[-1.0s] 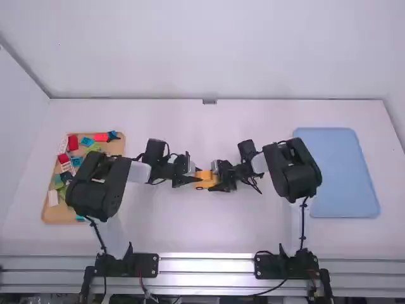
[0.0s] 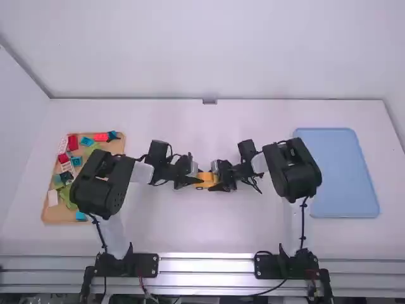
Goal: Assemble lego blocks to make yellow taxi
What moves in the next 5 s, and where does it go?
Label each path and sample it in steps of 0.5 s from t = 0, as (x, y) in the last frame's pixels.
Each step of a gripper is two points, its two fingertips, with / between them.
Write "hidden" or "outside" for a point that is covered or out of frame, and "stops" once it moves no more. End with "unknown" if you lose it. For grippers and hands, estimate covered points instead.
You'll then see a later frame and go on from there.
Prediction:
yellow lego taxi: (206, 181) (207, 181) (207, 181) (208, 181) (208, 181) (208, 181) (207, 182) (206, 180) (236, 161) (272, 137) (299, 143)
robot's left gripper: (203, 174)/(204, 180) (205, 174)/(206, 181) (205, 177)/(205, 183) (206, 177)/(207, 184) (207, 176)/(207, 182) (206, 174)/(207, 182) (204, 176)/(205, 184) (195, 159)/(199, 183) (162, 129)/(177, 151) (142, 132)/(163, 143) (140, 129)/(162, 140)
robot's right gripper: (208, 188)/(207, 175) (209, 188)/(207, 175) (209, 188)/(207, 175) (210, 188)/(208, 175) (210, 188)/(208, 174) (210, 188)/(208, 174) (209, 189)/(207, 175) (209, 188)/(207, 174) (215, 169)/(216, 157) (261, 143)/(269, 133) (312, 145)/(326, 144)

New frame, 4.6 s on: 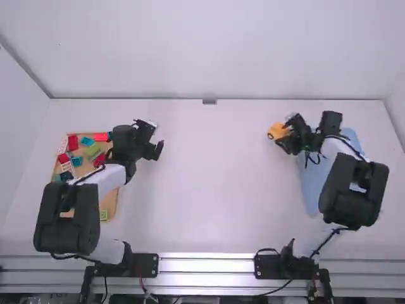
yellow lego taxi: (280, 132) (303, 146) (316, 160) (322, 168) (327, 177) hidden (330, 177) stops
robot's left gripper: (140, 130)/(163, 141) (138, 129)/(161, 139) (133, 130)/(157, 137) (135, 131)/(158, 138) (131, 139)/(155, 142) (133, 116)/(159, 122) (123, 123)/(145, 124) (127, 147)/(140, 148) (133, 174)/(136, 174) (135, 182)/(135, 182) (132, 175)/(132, 175)
robot's right gripper: (276, 140)/(286, 133) (314, 148)/(328, 148) (308, 164)/(323, 166) (320, 168)/(346, 176) (316, 158)/(344, 164) (294, 134)/(324, 131) (281, 131)/(304, 129) (284, 156)/(297, 156) (284, 178)/(287, 178) (287, 177)/(287, 177) (291, 174)/(291, 174)

